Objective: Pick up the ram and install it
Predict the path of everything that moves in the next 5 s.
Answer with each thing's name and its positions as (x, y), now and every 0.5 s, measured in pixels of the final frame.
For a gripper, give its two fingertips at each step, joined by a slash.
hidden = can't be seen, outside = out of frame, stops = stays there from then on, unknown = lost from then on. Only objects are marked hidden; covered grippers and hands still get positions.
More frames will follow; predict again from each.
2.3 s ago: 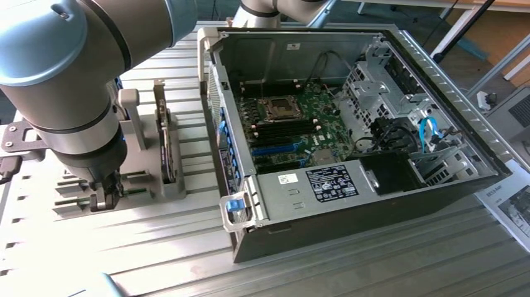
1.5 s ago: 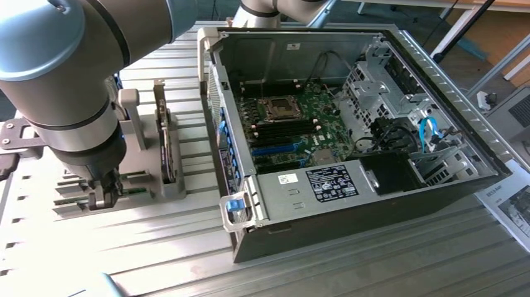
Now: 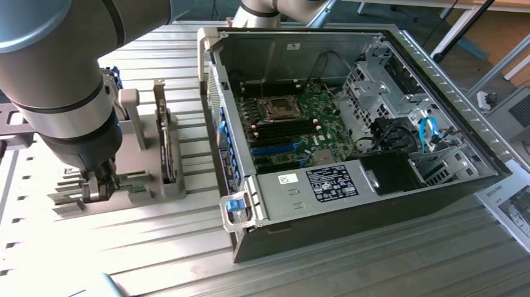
green RAM stick: (96, 191) (94, 187) (91, 184) (89, 181) (87, 177) (83, 172) (80, 167) (76, 161) (72, 156) (68, 151) (63, 144)
black robot gripper: (105, 190)/(105, 186) (103, 186)/(103, 183) (101, 183)/(101, 180) (99, 180)/(99, 176) (97, 176)/(97, 173) (95, 172)/(95, 168) (92, 166)/(92, 163) (90, 160)/(90, 157) (88, 154)/(88, 151) (86, 148)/(86, 145) (84, 141)/(84, 138)

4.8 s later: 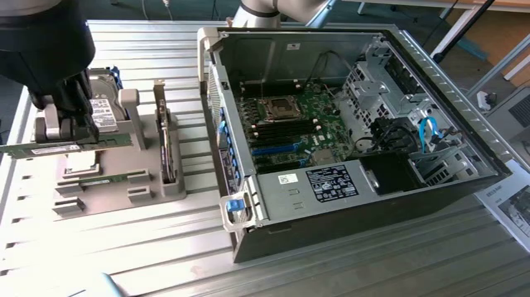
green RAM stick: (65, 146) (60, 141) (57, 134) (55, 129) (58, 129) (62, 128) (69, 127) (76, 125) (84, 124) (92, 123) (104, 122)
black robot gripper: (84, 144)/(84, 140) (82, 137)/(82, 134) (80, 131)/(80, 128) (79, 126)/(79, 123) (83, 125)/(83, 122) (87, 125)/(87, 121) (94, 124)/(94, 120) (101, 123)/(101, 119) (108, 121)/(108, 118) (116, 120)/(116, 117) (128, 119)/(128, 116)

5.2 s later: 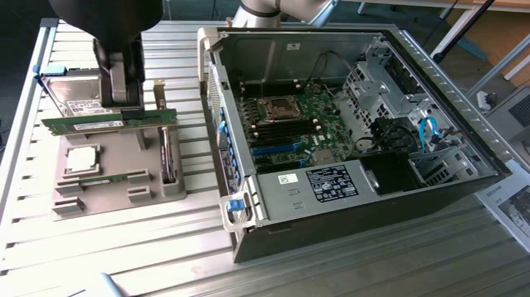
green RAM stick: (109, 122) (124, 122) (141, 121) (162, 119) (182, 119) (204, 118) (224, 118) (242, 117) (259, 116) (273, 116) (286, 116)
black robot gripper: (132, 119)/(132, 116) (148, 118)/(148, 115) (164, 117)/(164, 114) (184, 116)/(184, 113) (204, 115)/(204, 112) (225, 115)/(225, 112) (244, 114)/(244, 111) (261, 114)/(261, 111) (277, 114)/(277, 111) (291, 113)/(291, 110) (303, 113)/(303, 110)

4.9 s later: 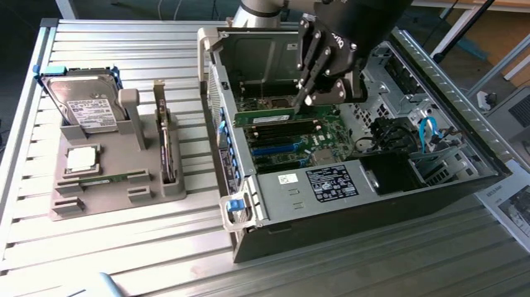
green RAM stick: (283, 116) (296, 116) (311, 115) (326, 114) (339, 114) (343, 113) (341, 109) (338, 104) (333, 96) (328, 88) (322, 80)
black robot gripper: (301, 113)/(301, 110) (312, 113)/(312, 110) (328, 113)/(328, 109) (343, 112)/(343, 109) (355, 111)/(355, 108) (359, 111)/(359, 107) (357, 107)/(357, 104) (354, 102)/(353, 98) (349, 93)/(348, 90) (343, 85)/(342, 82) (337, 77)/(337, 74)

